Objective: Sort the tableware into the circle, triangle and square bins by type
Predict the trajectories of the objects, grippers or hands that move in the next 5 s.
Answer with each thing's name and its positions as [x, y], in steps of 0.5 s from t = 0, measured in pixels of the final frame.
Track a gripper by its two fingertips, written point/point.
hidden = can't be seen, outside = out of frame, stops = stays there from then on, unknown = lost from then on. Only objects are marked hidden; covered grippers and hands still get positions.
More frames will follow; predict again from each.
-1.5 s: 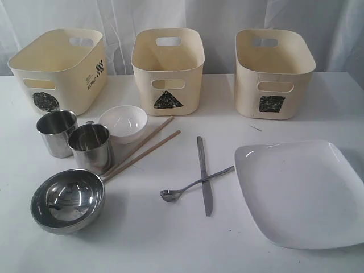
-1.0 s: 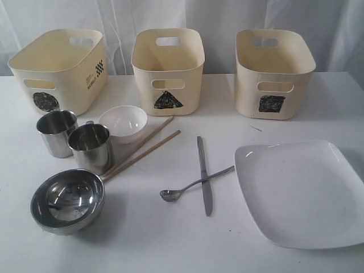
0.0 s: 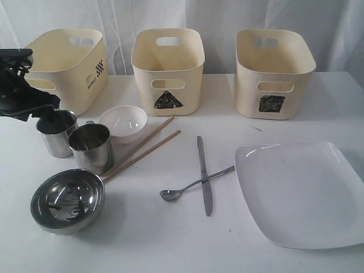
steel cup: [58, 134] [42, 85] [26, 36] [46, 31] [60, 58] [78, 60] stops
steel cup: [91, 148] [91, 148] [91, 148] [91, 148] [91, 148] [91, 148] [91, 148] [91, 148] [86, 140] [61, 89] [34, 31]
robot's left gripper: [20, 117]/[51, 119] [34, 135]/[47, 135] [5, 35]/[14, 38] [31, 23]/[38, 24] [32, 49]/[49, 51] [22, 32]/[41, 35] [33, 82]/[53, 84] [61, 107]/[81, 111] [61, 142]/[86, 147] [38, 32]/[43, 34] [18, 16]/[23, 18]

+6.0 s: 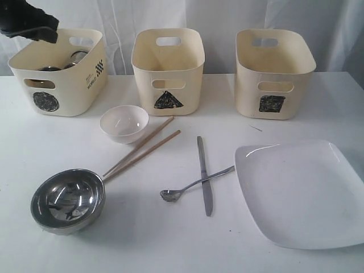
small white bowl: [124, 124] [124, 124] [124, 124] [118, 117] [108, 106] [38, 26] [49, 60] [45, 64] stops
robot's left gripper: [33, 33]/[55, 37] [68, 86]/[93, 91] [87, 112]/[111, 115] [91, 127]/[114, 130] [92, 98]/[96, 99] [15, 13]/[20, 14] [21, 45]/[37, 47] [8, 61]/[31, 64] [15, 152]/[47, 157] [12, 177]/[44, 182] [19, 196]/[49, 200]

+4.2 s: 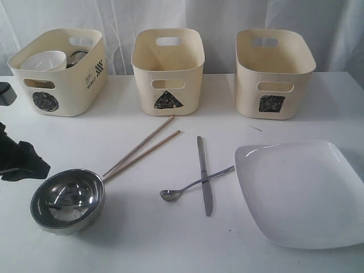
steel bowl: [68, 201] [66, 200] [65, 198] [34, 85] [27, 30] [36, 42] [42, 55] stops
robot's left gripper: [12, 166]/[44, 171] [15, 185]/[46, 190] [30, 201]/[43, 202] [7, 67]/[16, 68] outside [5, 40]/[12, 41] outside/[17, 32] outside outside outside outside

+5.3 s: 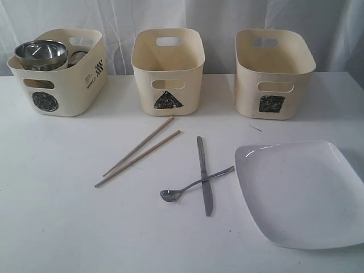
robot's right gripper: outside outside outside outside outside outside outside outside [223, 113]/[251, 97] [125, 120]/[156, 123] [126, 115]/[149, 121]

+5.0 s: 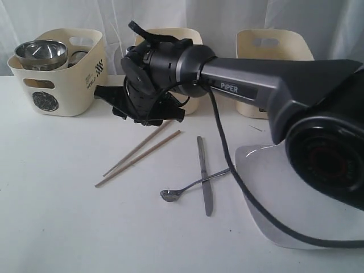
wooden chopstick: [139, 146] [139, 146] [139, 146] [139, 146] [140, 156] [161, 108] [183, 60] [206, 14] [194, 13] [185, 17] hidden
wooden chopstick: [138, 159] [138, 159] [138, 159] [138, 159] [173, 172] stops
cream bin with triangle mark: [168, 72] [168, 72] [168, 72] [168, 72] [162, 67] stops
robot's right gripper: [126, 115]/[149, 121] [134, 125]/[155, 132] [135, 131]/[155, 138] [136, 135]/[155, 141] [141, 147]/[144, 148] [111, 94]/[114, 94] [148, 63]/[151, 63] outside outside [183, 2]/[185, 3] [175, 19]/[186, 21]

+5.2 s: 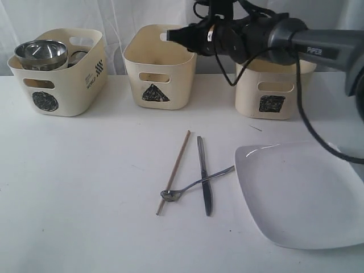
wooden chopstick: [173, 172] [173, 172] [173, 172] [169, 172] [167, 140] [168, 88] [173, 63] [179, 37] hidden hidden hidden
robot's right gripper: [186, 40]/[198, 41] [184, 119]/[205, 121] [172, 158]/[193, 161] [165, 168]/[167, 168] [157, 151]/[159, 151] [170, 81]/[172, 82] [223, 23]/[225, 24] [195, 5]/[196, 6] [188, 36]/[200, 37] [207, 128]/[220, 120] [199, 168]/[206, 144]

